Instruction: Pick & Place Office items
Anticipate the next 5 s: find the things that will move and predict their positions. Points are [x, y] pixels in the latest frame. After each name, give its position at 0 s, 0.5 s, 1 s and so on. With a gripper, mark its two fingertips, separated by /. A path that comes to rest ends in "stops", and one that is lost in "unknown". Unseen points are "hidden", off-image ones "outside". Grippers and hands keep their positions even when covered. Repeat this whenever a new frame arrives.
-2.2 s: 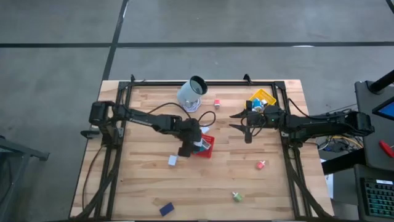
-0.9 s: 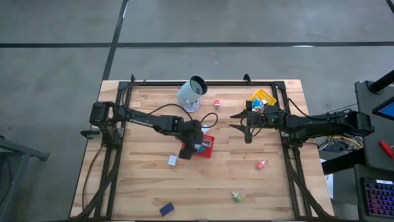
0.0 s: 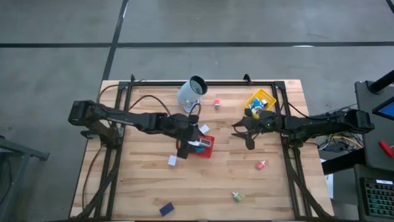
robot's left gripper: [205, 136]/[202, 147] [193, 139]/[190, 150] [187, 145]/[185, 156] stops
robot's right gripper: [231, 134]/[231, 127] [235, 156]/[233, 146] [238, 177]/[237, 166] [237, 195]/[238, 183] [240, 203]/[243, 192] [240, 202]/[243, 191] [236, 202]/[240, 192] [235, 202]/[239, 192] [235, 200]/[238, 192] [235, 201]/[236, 196] [234, 200]/[235, 195]

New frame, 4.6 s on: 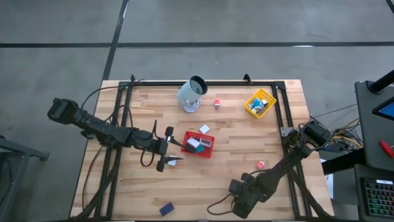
green bottle with white cap: hidden hidden [227, 191] [218, 189] [208, 188] [204, 178] [199, 161] [200, 137] [216, 118] [237, 105] [254, 95]
robot's right gripper: [235, 201]/[236, 196] [233, 199]/[234, 194] [227, 195]/[227, 190] [216, 190]/[217, 185] [208, 191]/[207, 186] [204, 187]/[203, 182] [197, 164]/[196, 159] [197, 139]/[198, 134] [212, 116]/[216, 114] [233, 105]/[238, 104] [252, 94]/[257, 94]

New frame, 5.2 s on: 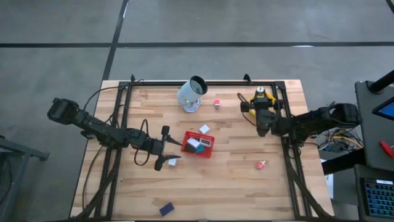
robot's right gripper: [257, 91]/[262, 91] [253, 91]/[258, 90] [256, 97]/[261, 96] [256, 98]/[261, 97] [260, 98]/[265, 97] [261, 99]/[265, 98] [260, 101]/[264, 99] [260, 101]/[264, 99] [259, 100]/[265, 98] [250, 98]/[257, 96] [235, 107]/[241, 103]

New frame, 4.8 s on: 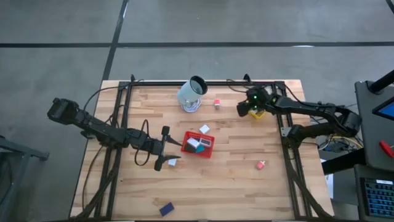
robot's right gripper: [240, 103]/[246, 100] [223, 107]/[229, 102] [214, 103]/[220, 99] [215, 103]/[220, 99] [215, 103]/[220, 99] [215, 104]/[220, 99] [215, 104]/[220, 99] [214, 105]/[219, 101] stops

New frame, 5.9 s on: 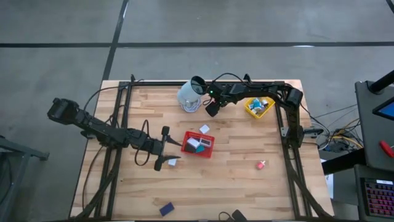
robot's right gripper: [213, 107]/[218, 102] [213, 107]/[218, 102] [213, 107]/[218, 102] [215, 106]/[218, 103] [216, 106]/[218, 103] [214, 105]/[217, 102] [215, 101]/[218, 98] [216, 101]/[219, 98] [216, 99]/[219, 97] [217, 97]/[220, 94] [217, 91]/[220, 88]

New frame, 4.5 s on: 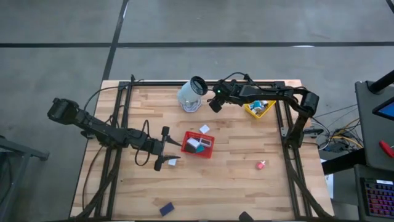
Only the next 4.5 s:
pink bottle with white cap: hidden hidden hidden [216, 92] [214, 96] [216, 103] [216, 109] [217, 107] [221, 100] [230, 96]
robot's right gripper: [217, 97]/[220, 94] [217, 91]/[220, 88] [215, 89]/[218, 86] [213, 93]/[216, 90] [210, 96]/[212, 92] [214, 104]/[216, 100] [214, 113]/[215, 109] [212, 112]/[214, 107] [218, 102]/[221, 99] [226, 97]/[230, 95]

